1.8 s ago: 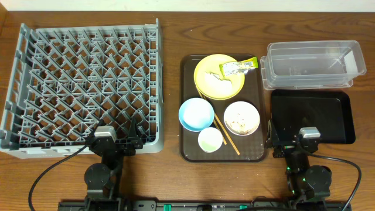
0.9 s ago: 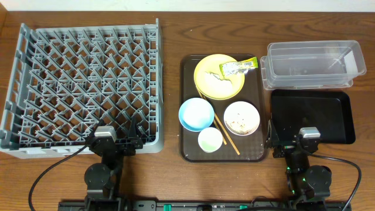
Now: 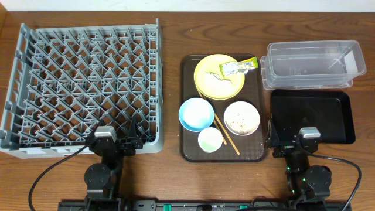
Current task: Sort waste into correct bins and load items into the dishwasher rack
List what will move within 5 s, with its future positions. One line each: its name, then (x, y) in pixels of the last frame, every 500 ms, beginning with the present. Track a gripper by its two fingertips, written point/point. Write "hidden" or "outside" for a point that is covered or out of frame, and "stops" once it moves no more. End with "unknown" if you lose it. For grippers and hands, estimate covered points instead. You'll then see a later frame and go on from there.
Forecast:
crumpled white napkin: (219, 82) (219, 82) (219, 82) (219, 82) (219, 82) (219, 82) (219, 82) (219, 82) (218, 79) (226, 57) hidden
robot's right gripper: (271, 121)/(302, 120) (271, 121)/(302, 120) (271, 121)/(302, 120) (272, 120)/(303, 120) (273, 113)/(305, 112) (261, 93)/(292, 88) (235, 72)/(257, 64) (222, 85)/(233, 81) (221, 86)/(230, 84) (228, 79)/(228, 79) (286, 53)/(287, 54)

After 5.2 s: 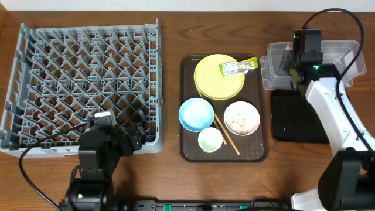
yellow-green snack wrapper: (238, 67) (238, 67) (238, 67) (238, 67) hidden (238, 56) (239, 48) (239, 48) (239, 48) hidden hidden
robot's right gripper: (292, 60)/(302, 63) (271, 53)/(290, 58) (232, 59)/(249, 67) (221, 65)/(237, 76) (222, 65)/(237, 77) (230, 70)/(231, 71) (232, 65)/(232, 65) (233, 47)/(245, 46) (230, 24)/(251, 23) (227, 41)/(247, 41) (227, 49)/(246, 49)

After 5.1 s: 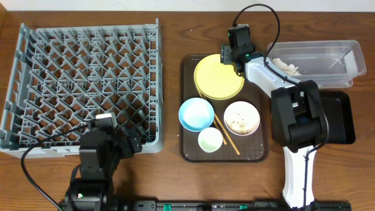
yellow-green snack wrapper: hidden (234, 49) (260, 46) (285, 42) (296, 67) hidden hidden (301, 64) stops
pale pink bowl: (241, 118) (241, 118) (241, 118) (241, 118) (241, 118) (241, 118) (241, 118) (241, 118) (242, 118) (243, 117) (246, 111)
rice food scraps: (241, 121) (241, 121) (241, 121) (241, 121) (241, 121) (241, 121) (241, 121) (241, 121) (241, 121) (243, 120) (246, 114)
robot's right gripper: (227, 50)/(246, 51) (235, 52)/(236, 53) (252, 47)/(252, 47) (303, 59)/(303, 59) (297, 63)/(312, 71) (287, 57)/(314, 71) (256, 72)/(276, 75) (222, 116)/(232, 115) (224, 127)/(230, 127) (230, 123)/(231, 123) (233, 122)/(233, 122)

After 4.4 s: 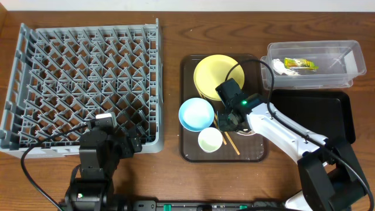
pale pink bowl: (243, 118) (246, 112) (249, 106) (279, 103) (293, 107) (292, 107) (296, 100) (299, 96) (302, 93) (303, 104) (301, 98)
rice food scraps: (242, 121) (245, 115) (248, 110) (280, 107) (296, 114) (296, 119) (295, 121) (295, 120) (295, 119) (298, 120) (298, 121)
robot's right gripper: (228, 124)/(230, 124) (233, 122)/(233, 122) (235, 103)/(235, 103) (273, 92)/(273, 92) (289, 100)/(289, 100) (295, 103)/(295, 103) (300, 100)/(300, 100) (302, 97)/(302, 97) (304, 94)/(304, 94) (305, 102)/(305, 102) (304, 95)/(304, 95)

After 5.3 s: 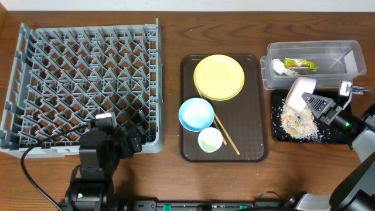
pale pink bowl: (301, 94) (302, 93) (302, 93) (302, 94) (302, 94) (289, 87) (260, 69) (240, 53) (234, 57) (224, 73) (223, 76)
robot's right gripper: (304, 95)/(304, 95) (305, 93)/(305, 93) (306, 92)/(306, 92) (306, 92)/(306, 92) (306, 92)/(306, 92) (299, 91)/(299, 91) (255, 74)/(255, 74) (242, 44)/(242, 44) (223, 67)/(223, 67) (212, 84)/(212, 84) (206, 89)/(217, 84)

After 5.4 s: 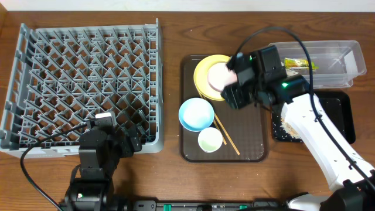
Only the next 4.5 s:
pale green-white cup: (210, 140) (209, 139) (208, 138) (212, 94) (208, 88) (204, 85) (200, 87) (195, 90) (193, 90) (190, 86)
robot's left gripper: (106, 129)/(135, 126) (106, 129)/(135, 126) (106, 129)/(135, 126) (119, 123)/(143, 120) (168, 91)/(178, 92) (186, 98)/(186, 101) (192, 97)/(193, 99) (192, 96)/(193, 97) (192, 92)/(193, 94) (188, 87)/(192, 91)
robot's right gripper: (222, 95)/(234, 90) (215, 131)/(220, 129) (216, 133)/(216, 133) (226, 90)/(226, 90) (219, 84)/(219, 84) (212, 82)/(212, 82) (200, 87)/(200, 87) (198, 88)/(198, 88) (195, 90)/(197, 89) (199, 93)/(207, 91)

